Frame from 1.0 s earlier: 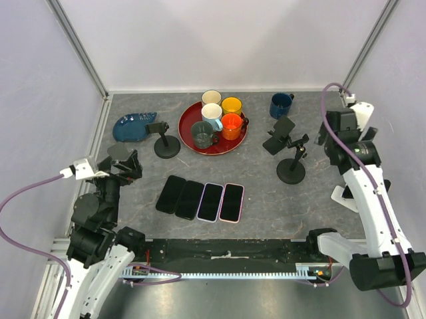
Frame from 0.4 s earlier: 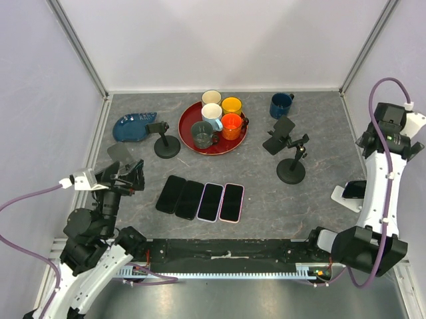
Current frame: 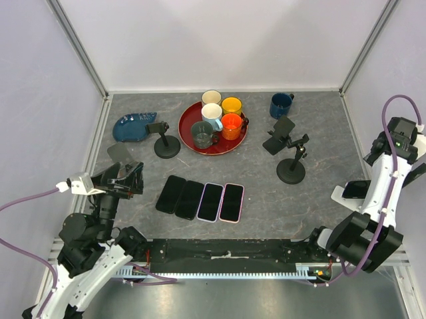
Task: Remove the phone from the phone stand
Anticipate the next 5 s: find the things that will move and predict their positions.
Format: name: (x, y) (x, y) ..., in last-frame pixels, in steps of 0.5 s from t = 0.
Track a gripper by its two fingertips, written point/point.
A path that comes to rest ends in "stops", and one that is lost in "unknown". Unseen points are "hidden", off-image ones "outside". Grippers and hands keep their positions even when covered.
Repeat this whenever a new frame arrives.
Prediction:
black phone: (366, 189) (366, 188) (365, 180) (371, 166) (351, 142) (299, 148) (270, 182) (255, 198) (253, 198) (254, 204) (250, 209)
robot's left gripper: (120, 162)/(141, 161) (122, 162)/(143, 162) (123, 161)/(144, 162) (126, 161)/(148, 161) (128, 160)/(150, 159) (117, 160)/(140, 154) (108, 160)/(131, 152) stops
robot's right gripper: (379, 169)/(399, 189) (369, 177)/(385, 194) (371, 177)/(374, 180) (377, 160)/(380, 163) (355, 139)/(359, 141) (305, 141)/(308, 141) (267, 179)/(269, 179) (256, 188)/(258, 188) (255, 189)/(260, 189) (256, 196)/(265, 196) (247, 199)/(256, 198)

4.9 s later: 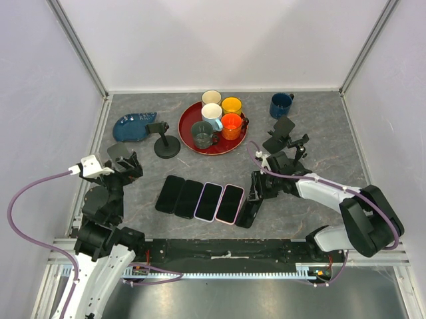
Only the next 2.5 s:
robot's left gripper: (110, 160)/(133, 152) (110, 160)/(133, 152) (110, 160)/(133, 152) (80, 160)/(107, 150) (29, 183)/(59, 171) (28, 185)/(58, 174)
robot's right gripper: (248, 199)/(257, 198) (244, 199)/(259, 196) (256, 194)/(276, 191) (287, 132)/(315, 130) (352, 135)/(385, 144) (353, 135)/(387, 144)

